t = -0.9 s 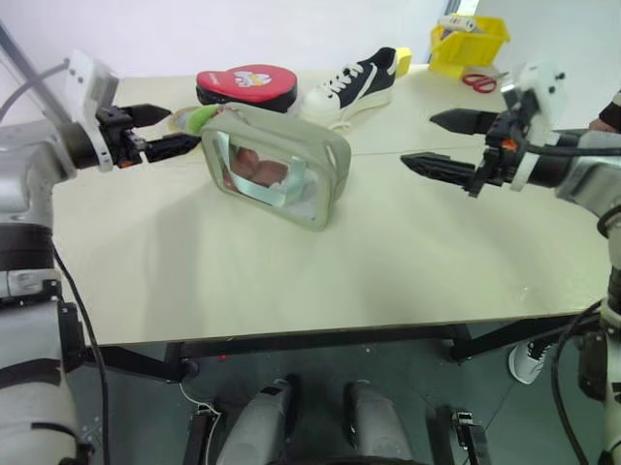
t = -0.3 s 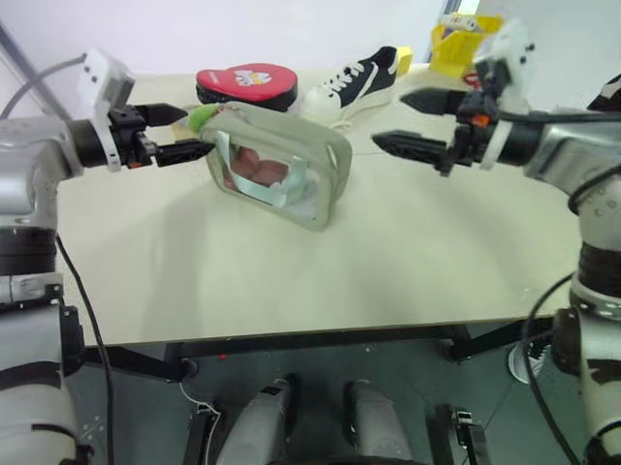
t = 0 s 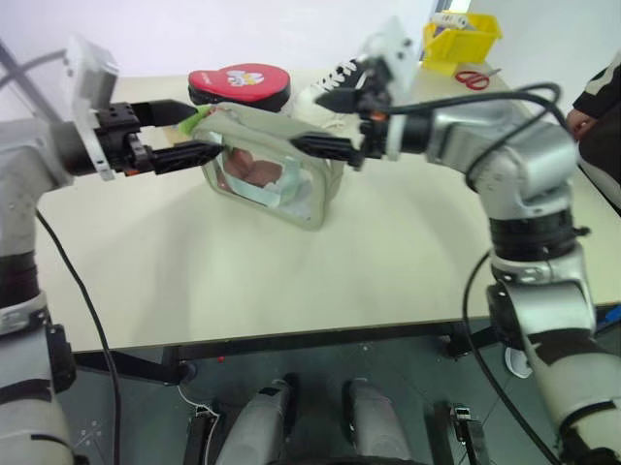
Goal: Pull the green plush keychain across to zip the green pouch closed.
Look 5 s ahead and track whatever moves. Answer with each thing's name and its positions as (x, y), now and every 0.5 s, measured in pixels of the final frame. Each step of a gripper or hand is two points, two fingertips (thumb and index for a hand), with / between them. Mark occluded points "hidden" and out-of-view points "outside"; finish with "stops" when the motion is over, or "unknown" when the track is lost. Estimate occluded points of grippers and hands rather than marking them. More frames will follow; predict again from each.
green pouch: (270, 166) (269, 168) (299, 170) (322, 175) (332, 177) (331, 176) (315, 167) (315, 180) (320, 185) stops
green plush keychain: (195, 119) (196, 121) (229, 129) (248, 135) (257, 137) (257, 136) (237, 133) (237, 160) (241, 170) stops
left gripper: (198, 110)/(225, 147) (184, 135)/(215, 172) (202, 131)/(232, 165) (209, 131)/(238, 164) (223, 130)/(250, 165) (222, 127)/(249, 162) (213, 133)/(241, 167) (211, 134)/(240, 169) (207, 136)/(235, 169) (201, 140)/(229, 171) (219, 157)/(245, 188)
right gripper: (314, 100)/(289, 140) (278, 155)/(270, 185) (321, 152)/(320, 161) (360, 136)/(356, 173) (340, 109)/(327, 159) (331, 141)/(322, 173) (315, 139)/(308, 154) (316, 157)/(311, 169) (346, 136)/(339, 174) (384, 150)/(374, 201) (391, 167)/(384, 175)
human hand: (576, 137)/(569, 139) (572, 148)/(565, 146) (575, 149)/(568, 147) outside outside (574, 149)/(566, 147) (571, 148)/(563, 146) (571, 148)/(563, 146) outside (578, 147)/(571, 145) (578, 149)/(571, 147)

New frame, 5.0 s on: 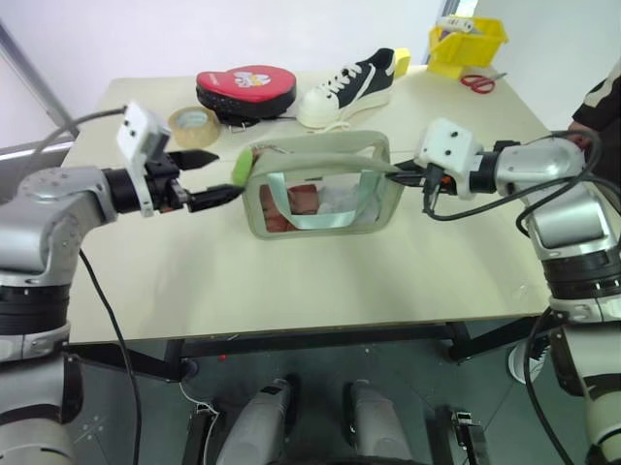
green plush keychain: (242, 167) (240, 166) (278, 154) (302, 150) (304, 149) (307, 147) (311, 147) (316, 143) (325, 129) (443, 114) hidden
left gripper: (219, 157)/(245, 188) (240, 176)/(244, 184) (273, 160)/(277, 169) (278, 136)/(291, 172) (258, 145)/(274, 180) (251, 166)/(259, 178) (252, 170)/(258, 177) (254, 171)/(260, 177) (254, 171)/(260, 178) (260, 174)/(266, 181) (260, 174)/(266, 181)
right gripper: (391, 167)/(384, 175) (389, 169)/(383, 177) (387, 170)/(381, 179) (386, 171)/(380, 180) (384, 171)/(378, 181) (384, 164)/(377, 180) (390, 128)/(377, 175) (327, 119)/(308, 168) (333, 126)/(326, 138) (451, 114)/(447, 122) (391, 207)/(387, 214)

